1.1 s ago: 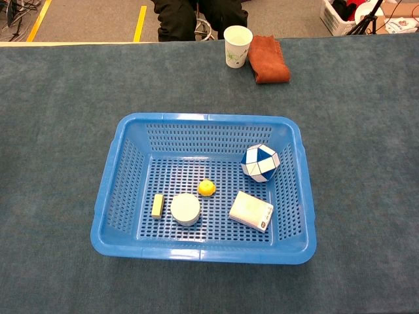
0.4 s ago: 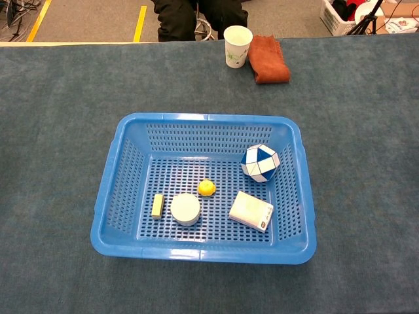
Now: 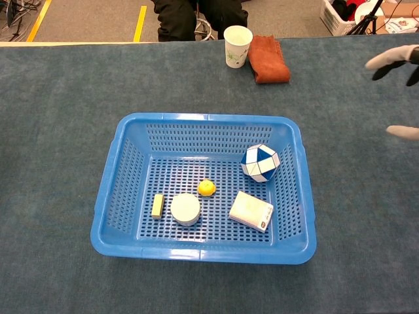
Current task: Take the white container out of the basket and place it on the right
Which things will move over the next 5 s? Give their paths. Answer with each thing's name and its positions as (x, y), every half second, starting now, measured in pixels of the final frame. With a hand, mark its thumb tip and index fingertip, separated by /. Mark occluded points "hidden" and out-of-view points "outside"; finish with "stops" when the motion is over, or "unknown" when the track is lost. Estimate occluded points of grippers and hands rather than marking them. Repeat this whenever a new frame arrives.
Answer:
small white cylindrical container: (185, 209) (185, 209) (185, 209) (185, 209) (186, 209) (188, 209) (205, 158) (311, 83) (340, 101) (330, 127) (330, 127)
white five-fingered robot hand: (388, 130)/(367, 66) (300, 164)/(266, 122) (243, 197)/(206, 167) (216, 211)/(176, 187) (206, 217)/(167, 194) (203, 220)/(174, 201) (217, 173)/(190, 148) (317, 100)/(299, 69) (345, 115)/(331, 89) (349, 130)/(329, 81) (379, 113)/(367, 48)

